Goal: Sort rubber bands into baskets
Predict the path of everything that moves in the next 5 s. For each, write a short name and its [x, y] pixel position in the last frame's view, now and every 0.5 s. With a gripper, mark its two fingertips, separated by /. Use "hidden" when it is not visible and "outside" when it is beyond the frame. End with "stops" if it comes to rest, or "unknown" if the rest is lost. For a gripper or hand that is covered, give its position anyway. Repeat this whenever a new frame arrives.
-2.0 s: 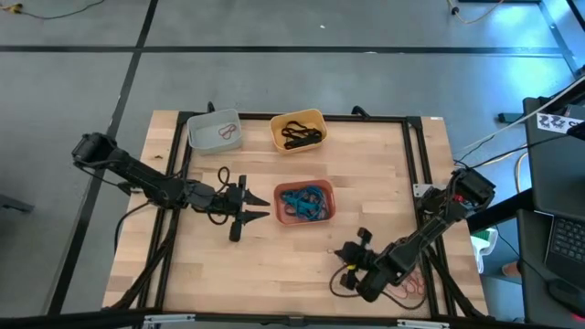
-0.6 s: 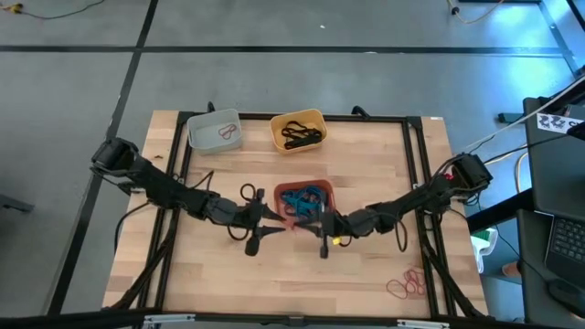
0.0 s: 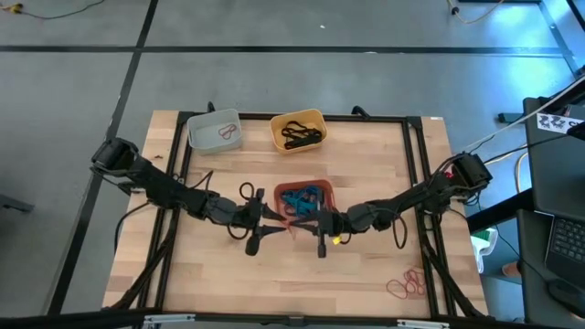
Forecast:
red rubber band: [291, 229] [290, 228] [290, 226] [286, 214] [265, 177] hidden hidden hidden hidden hidden hidden
robot's left gripper: [286, 220]/[286, 228] [291, 222]/[291, 231] [291, 226]/[291, 226] [285, 215]/[285, 216] [256, 163]/[257, 164] [238, 136]/[238, 136] [220, 120]/[221, 120] [218, 125]/[219, 125] [219, 131]/[223, 133] [228, 141]/[232, 145] [264, 173]/[266, 178]

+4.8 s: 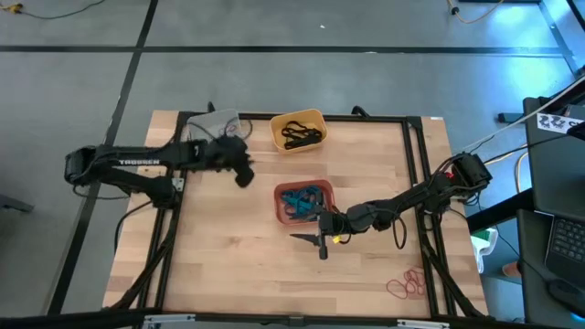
red rubber band: [400, 289] [400, 289] [400, 289] [400, 289] [400, 289] [400, 289] hidden hidden [336, 252] [323, 241] [307, 231]
robot's left gripper: [250, 157]/[253, 161] [271, 193]/[271, 198] [280, 206]/[280, 212] [282, 207]/[282, 212] [280, 207]/[281, 213] [281, 207]/[281, 213] [281, 207]/[281, 213] [281, 207]/[281, 213] [281, 208]/[281, 213] [283, 209]/[283, 218] [286, 215]/[284, 231]
robot's right gripper: [290, 234]/[290, 219] [305, 247]/[302, 232] [343, 277]/[343, 265] [379, 279]/[386, 271] [399, 279]/[406, 270] [404, 279]/[411, 269] [406, 277]/[407, 276] [392, 278]/[392, 278] [353, 258]/[353, 258] [328, 238]/[328, 238] [305, 223]/[305, 223]

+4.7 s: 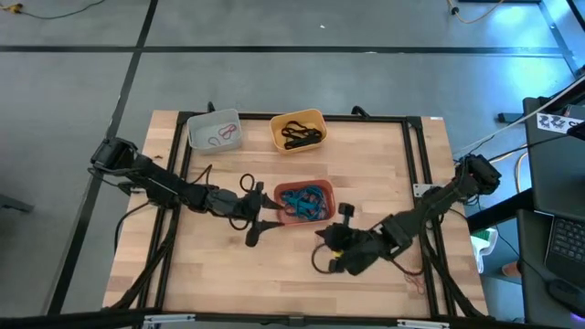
red rubber band: [314, 234] [303, 229] [292, 225] [291, 228] [289, 228] [278, 204] [259, 157] hidden hidden hidden hidden
robot's left gripper: [285, 210]/[284, 224] [287, 216]/[285, 232] [299, 219]/[297, 236] [299, 224]/[298, 229] [298, 225]/[298, 226] [281, 199]/[281, 199] [257, 146]/[257, 147] [229, 117]/[229, 118] [221, 122]/[221, 122] [215, 126]/[218, 128] [209, 127]/[215, 131]
robot's right gripper: [319, 232]/[319, 232] [299, 218]/[299, 218] [293, 218]/[293, 218] [293, 219]/[293, 219] [293, 222]/[295, 216] [324, 239]/[325, 231] [333, 236]/[335, 231] stops

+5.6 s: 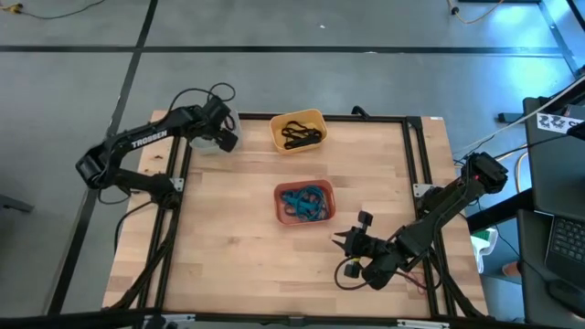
red rubber band: [415, 281] [415, 281] hidden hidden hidden hidden hidden hidden [357, 278] [336, 264] [310, 246]
robot's left gripper: [214, 129]/[223, 135] [251, 146]/[256, 155] [270, 165]/[273, 177] [270, 166]/[273, 178] [271, 167]/[273, 179] [271, 168]/[274, 180] [272, 170]/[274, 182] [269, 188]/[270, 201] [266, 198]/[268, 211] [269, 197]/[270, 210] [273, 209]/[273, 222]
robot's right gripper: [334, 240]/[335, 235] [331, 250]/[333, 243] [354, 275]/[357, 259] [389, 282]/[394, 268] [409, 283]/[412, 271] [413, 276]/[415, 267] [413, 274]/[413, 273] [400, 275]/[400, 275] [364, 276]/[364, 276] [335, 259]/[335, 259] [319, 243]/[319, 243]

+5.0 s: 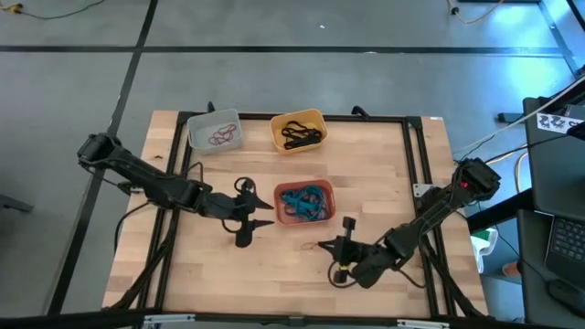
red rubber band: [310, 246] [303, 236] [296, 227] [291, 227] [289, 230] [289, 229] [278, 206] [250, 155] hidden hidden hidden
robot's left gripper: [273, 209]/[273, 222] [286, 221]/[286, 234] [296, 222]/[295, 235] [298, 220]/[298, 233] [298, 227]/[297, 237] [297, 233]/[297, 233] [283, 211]/[283, 211] [254, 154]/[254, 154] [226, 123]/[226, 123] [220, 122]/[221, 122] [218, 126]/[225, 131]
robot's right gripper: [319, 243]/[319, 243] [307, 228]/[307, 228] [301, 223]/[301, 223] [297, 223]/[297, 223] [292, 227]/[292, 227] [291, 232]/[292, 227] [292, 245]/[292, 230] stops

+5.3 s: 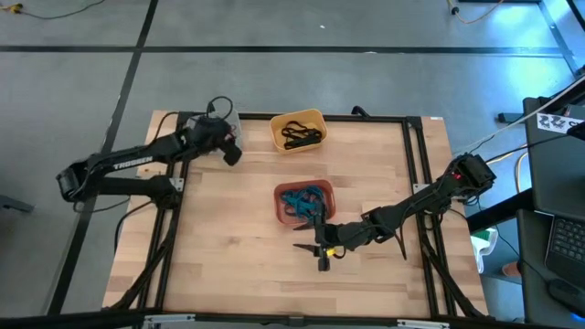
robot's left gripper: [229, 130]/[236, 137] [241, 149]/[244, 156] [242, 169]/[243, 173] [235, 178]/[236, 180] [230, 177]/[230, 178] stops
robot's right gripper: [294, 244]/[294, 230] [298, 229]/[298, 221] [315, 208]/[314, 206] [339, 194]/[339, 194] [360, 190]/[360, 190] [371, 189]/[371, 189] stops

